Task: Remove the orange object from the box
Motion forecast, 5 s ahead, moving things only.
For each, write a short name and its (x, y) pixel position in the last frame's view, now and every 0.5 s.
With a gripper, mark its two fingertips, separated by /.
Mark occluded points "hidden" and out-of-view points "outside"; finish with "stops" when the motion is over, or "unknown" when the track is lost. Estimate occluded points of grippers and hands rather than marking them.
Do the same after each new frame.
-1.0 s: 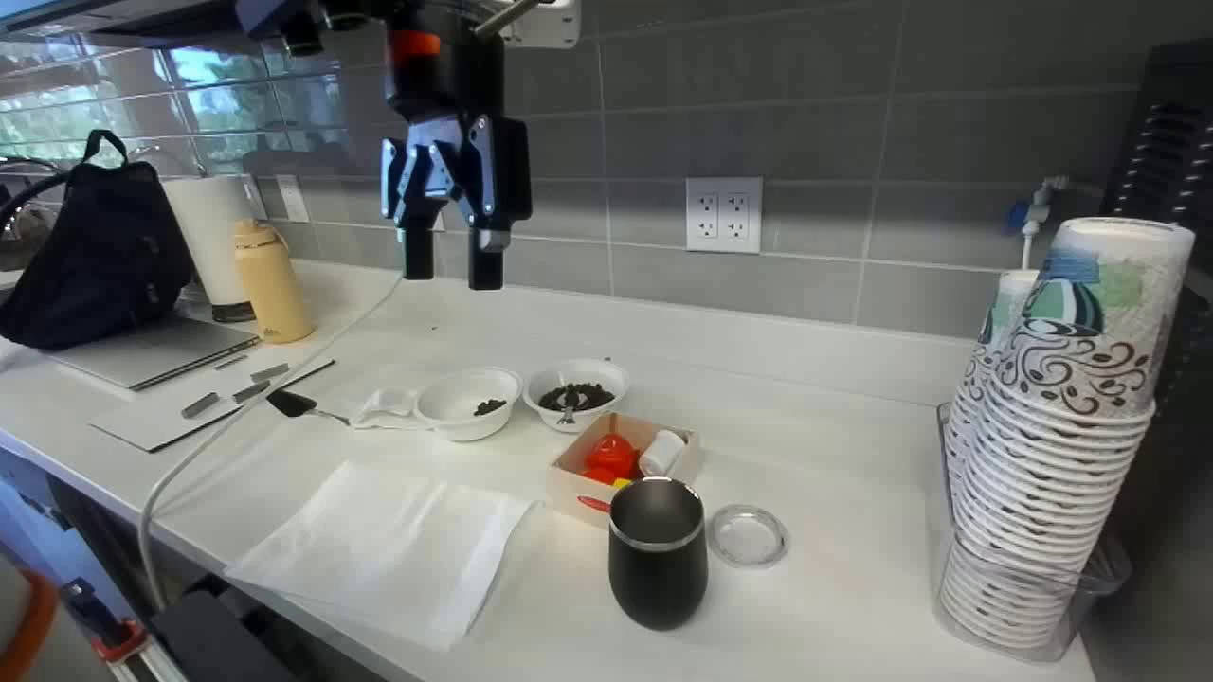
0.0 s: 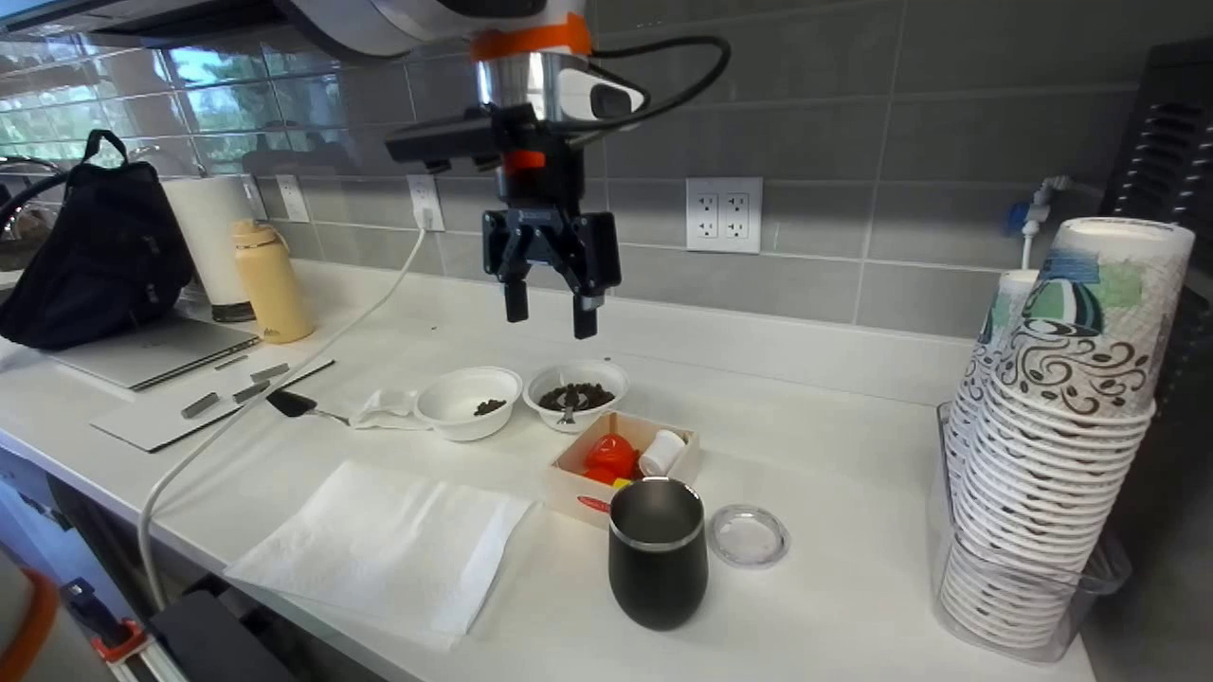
orange plastic toy: (610, 457) (610, 457) (610, 457) (610, 457) (609, 456) (606, 453) (605, 453) (603, 454) (605, 444) (613, 411) (620, 379)
small white cup: (661, 455) (661, 455) (661, 455) (661, 455) (659, 453) (650, 449) (646, 448) (640, 447) (640, 437) (647, 404) (653, 371)
gripper: (586, 336)/(521, 322) (628, 383)/(567, 363) (641, 420)/(585, 392) (659, 436)/(607, 405) (663, 452)/(612, 421) (659, 457)/(608, 426) (656, 459)/(607, 428) (649, 464)/(619, 443) (647, 456)/(623, 440) (646, 419)/(621, 405) (652, 383)/(629, 369)

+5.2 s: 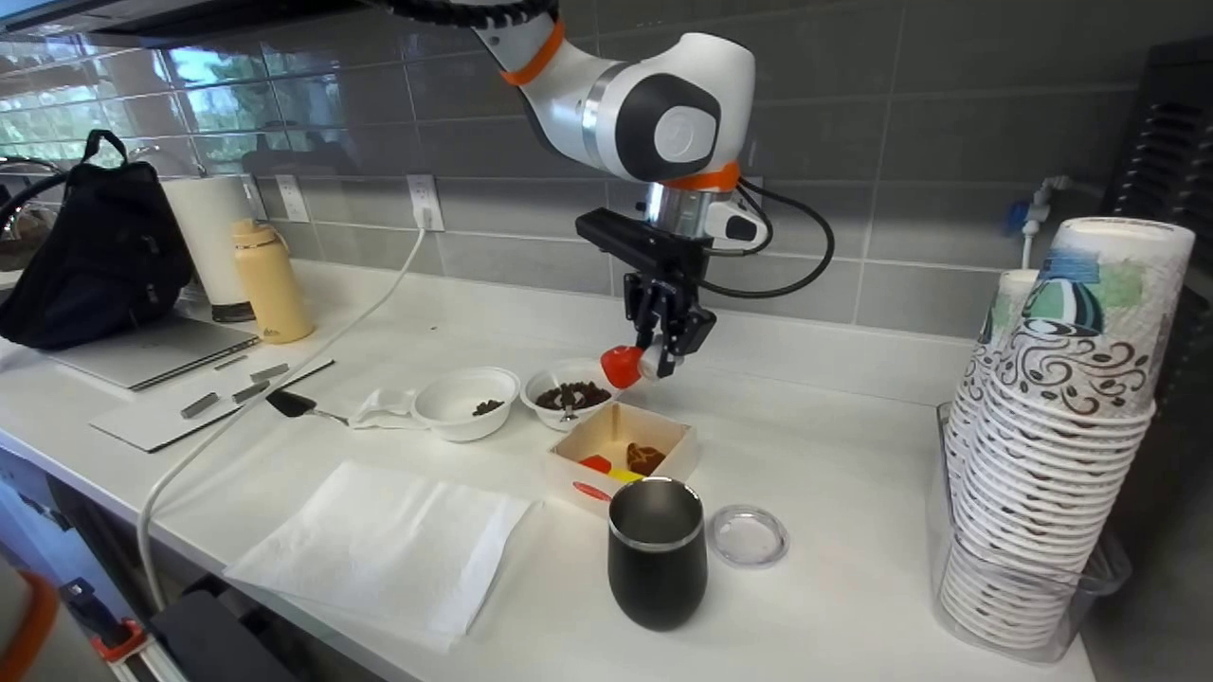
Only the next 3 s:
orange plastic toy: (624, 366) (650, 380) (654, 390) (657, 399) stops
small white cup: (656, 358) (682, 372) (689, 388) (695, 405) (699, 418) stops
gripper: (664, 374)/(643, 358) (691, 388)/(672, 372) (691, 424)/(674, 407) (704, 421)/(675, 394) (707, 387)/(669, 356) (679, 377)/(637, 346) (639, 408)/(593, 373)

